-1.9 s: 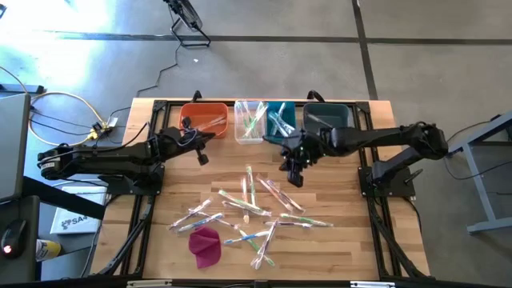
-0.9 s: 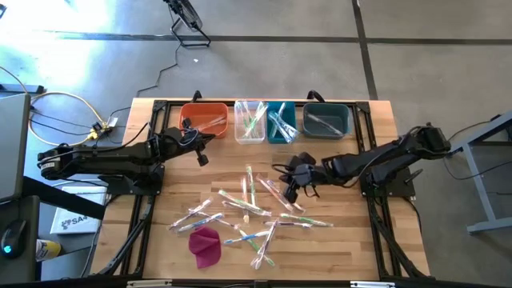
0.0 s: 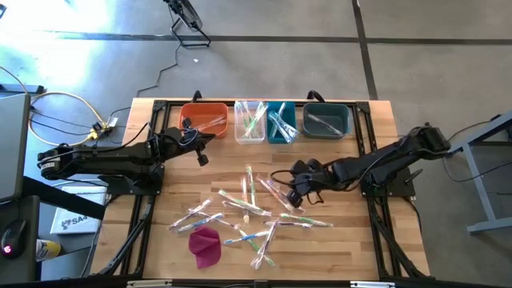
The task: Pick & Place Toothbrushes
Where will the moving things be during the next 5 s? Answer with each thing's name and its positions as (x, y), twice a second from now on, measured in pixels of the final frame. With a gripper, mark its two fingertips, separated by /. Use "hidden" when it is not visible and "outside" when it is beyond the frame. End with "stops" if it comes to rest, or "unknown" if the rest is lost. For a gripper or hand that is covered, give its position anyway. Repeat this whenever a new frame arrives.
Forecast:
pink wrapped toothbrush: (286, 196) (286, 196) (286, 196) (286, 196) (286, 194) (287, 192) (290, 180) (310, 155) (334, 135) (337, 130) hidden
robot's right gripper: (289, 186)/(290, 184) (292, 208)/(295, 204) (298, 208)/(301, 205) (297, 211)/(301, 205) (298, 206)/(301, 202) (301, 202)/(302, 201) (303, 191)/(304, 191) (318, 168)/(318, 168) (347, 150)/(348, 149) (350, 141)/(351, 141) (350, 128)/(350, 127)

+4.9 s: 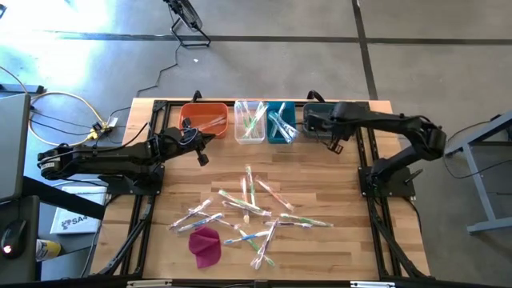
robot's right gripper: (348, 130)/(349, 129) (350, 123)/(351, 123) (349, 121)/(351, 115) (342, 122)/(343, 117) (328, 149)/(328, 149) (313, 169)/(313, 169) (308, 184)/(308, 184) (305, 188)/(305, 188) (307, 197)/(307, 197) (308, 197)/(308, 197) (301, 192)/(301, 192)

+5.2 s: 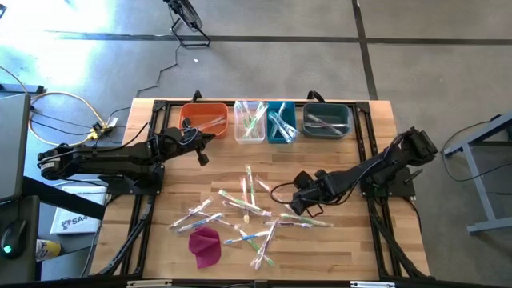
robot's right gripper: (300, 192)/(300, 192) (302, 197)/(302, 197) (302, 197)/(302, 197) (301, 197)/(301, 197) (290, 204)/(290, 204) (300, 213)/(300, 213) (313, 214)/(313, 214) (313, 217)/(315, 212) (317, 218)/(320, 211) (319, 222)/(322, 216) (319, 226)/(322, 220)

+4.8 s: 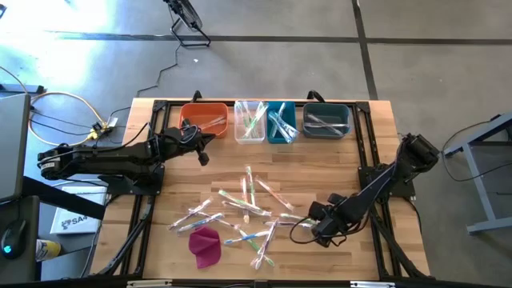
green wrapped toothbrush: (306, 220) (306, 220) (306, 220) (306, 220) (306, 220) (306, 220) (306, 220) (307, 215) (308, 214) (307, 205) (290, 180)
robot's right gripper: (321, 226)/(324, 220) (318, 228)/(320, 222) (318, 228)/(320, 221) (317, 227)/(320, 221) (318, 228)/(321, 221) (318, 226)/(321, 220) (319, 224)/(320, 220) (320, 223)/(320, 222) (320, 223)/(320, 222) (322, 218)/(323, 217) (303, 197)/(303, 196)

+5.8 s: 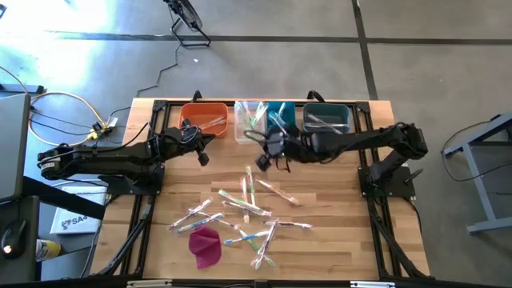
green wrapped toothbrush: (263, 138) (247, 115) (246, 114) (249, 114) (247, 117) stops
robot's right gripper: (261, 143)/(262, 142) (251, 127)/(252, 127) (249, 125)/(250, 125) (254, 125)/(254, 125) (253, 125)/(256, 124) (250, 126)/(256, 123) (246, 127)/(250, 124) (244, 126)/(248, 123) (245, 128)/(246, 128) (241, 142)/(241, 141) (249, 143)/(249, 143)

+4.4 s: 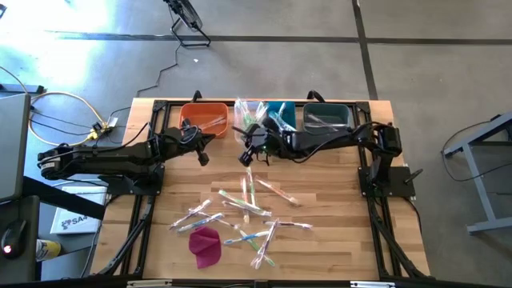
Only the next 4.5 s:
robot's left gripper: (216, 135)/(216, 135) (215, 136)/(215, 136) (215, 136)/(215, 137) (214, 140)/(214, 141) (213, 142)/(213, 143) (213, 145)/(213, 145) (215, 149)/(215, 150) (220, 160)/(220, 160) (228, 157)/(228, 157) (244, 161)/(245, 161)
robot's right gripper: (243, 137)/(243, 137) (245, 142)/(245, 142) (272, 155)/(272, 155) (298, 165)/(298, 165) (301, 164)/(301, 164) (301, 166)/(301, 166) (308, 159)/(308, 159) (310, 167)/(310, 167) stops

